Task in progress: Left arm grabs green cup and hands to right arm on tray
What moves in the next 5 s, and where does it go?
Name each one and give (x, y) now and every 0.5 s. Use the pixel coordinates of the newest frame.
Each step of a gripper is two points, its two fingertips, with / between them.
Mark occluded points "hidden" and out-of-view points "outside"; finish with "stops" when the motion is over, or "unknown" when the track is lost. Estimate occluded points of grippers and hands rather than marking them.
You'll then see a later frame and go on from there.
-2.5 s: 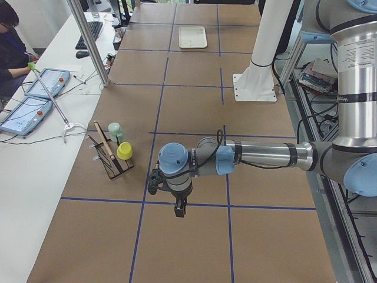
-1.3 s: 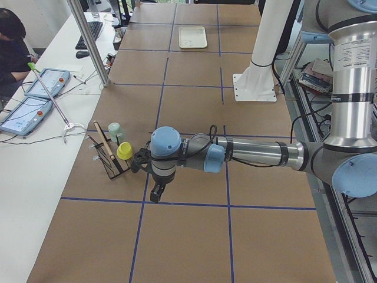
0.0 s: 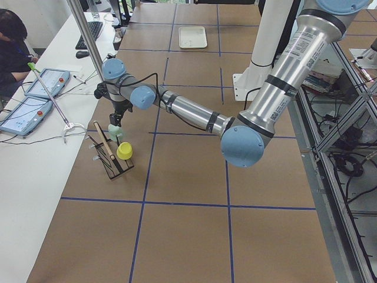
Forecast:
pale green cup: (115, 131) (115, 131) (115, 131) (116, 131) (115, 130) (111, 127) (116, 114) (127, 100) (142, 89) (158, 76) (174, 59)
robot's left gripper: (119, 126)/(130, 112) (115, 127)/(125, 116) (111, 132)/(121, 121) (110, 134)/(120, 123) (112, 134)/(120, 125) (108, 131)/(114, 123) (111, 117)/(118, 109) (125, 100)/(129, 91) (141, 93)/(142, 83) (162, 79)/(160, 69) (178, 64)/(176, 53)
robot's right gripper: (196, 6)/(194, 1) (196, 6)/(194, 1) (196, 6)/(195, 1) (196, 6)/(195, 1) (196, 6)/(195, 1) (196, 6)/(195, 1) (196, 6)/(195, 1) (195, 6)/(194, 1) (188, 6)/(188, 3) (182, 12)/(183, 11) (180, 18)/(181, 21)

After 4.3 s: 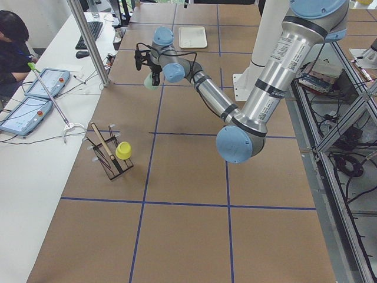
pale green cup: (151, 82) (168, 65) hidden hidden hidden hidden (210, 36) stops
robot's left gripper: (153, 85)/(152, 75) (173, 69)/(171, 58) (185, 59)/(183, 48) (194, 53)/(192, 41) (200, 53)/(199, 41) (205, 49)/(205, 38) (211, 44)/(210, 33) (212, 46)/(211, 35) stops
robot's right gripper: (185, 10)/(185, 8) (180, 16)/(181, 18) (185, 18)/(186, 24) (193, 19)/(193, 29) (199, 18)/(199, 30) (204, 20)/(203, 34) (206, 20)/(205, 34) (206, 19)/(205, 33) (206, 21)/(206, 35) (207, 23)/(208, 38) (207, 27)/(208, 39)

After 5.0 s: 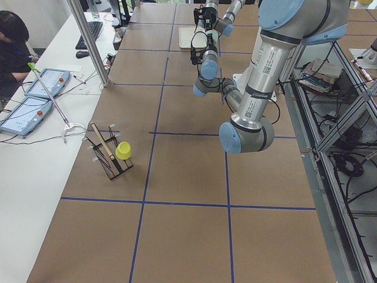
pale green cup: (212, 37) (212, 37) (212, 37) (212, 37) (211, 38) (210, 38) (204, 41) (197, 40) (189, 38) (188, 34) (189, 29)
robot's left gripper: (211, 47)/(211, 36) (211, 47)/(211, 36) (211, 47)/(211, 36) (211, 47)/(210, 36) (210, 48)/(208, 33) (200, 55)/(197, 40) (177, 69)/(173, 54) (158, 88)/(155, 73) (147, 102)/(146, 86) (143, 124)/(149, 110) (153, 168)/(162, 152)
robot's right gripper: (207, 27)/(208, 39) (208, 31)/(209, 38) (209, 33)/(209, 38) (209, 34)/(209, 36) (209, 35)/(209, 35) (209, 34)/(209, 34) (203, 36)/(203, 37) (191, 41)/(191, 42) (184, 41)/(185, 41) (186, 29)/(186, 29) (189, 20)/(189, 20)

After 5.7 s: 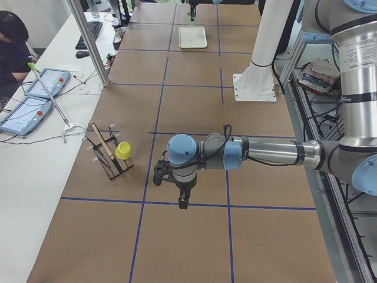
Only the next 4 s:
pale green cup: (191, 22) (191, 25) (191, 27) (192, 29) stops
robot's right gripper: (191, 23)/(191, 22) (190, 26)/(190, 26) (191, 31)/(191, 31) (192, 33)/(192, 32) (192, 31)/(191, 26) (193, 13)/(191, 7) (201, 3)/outside stops

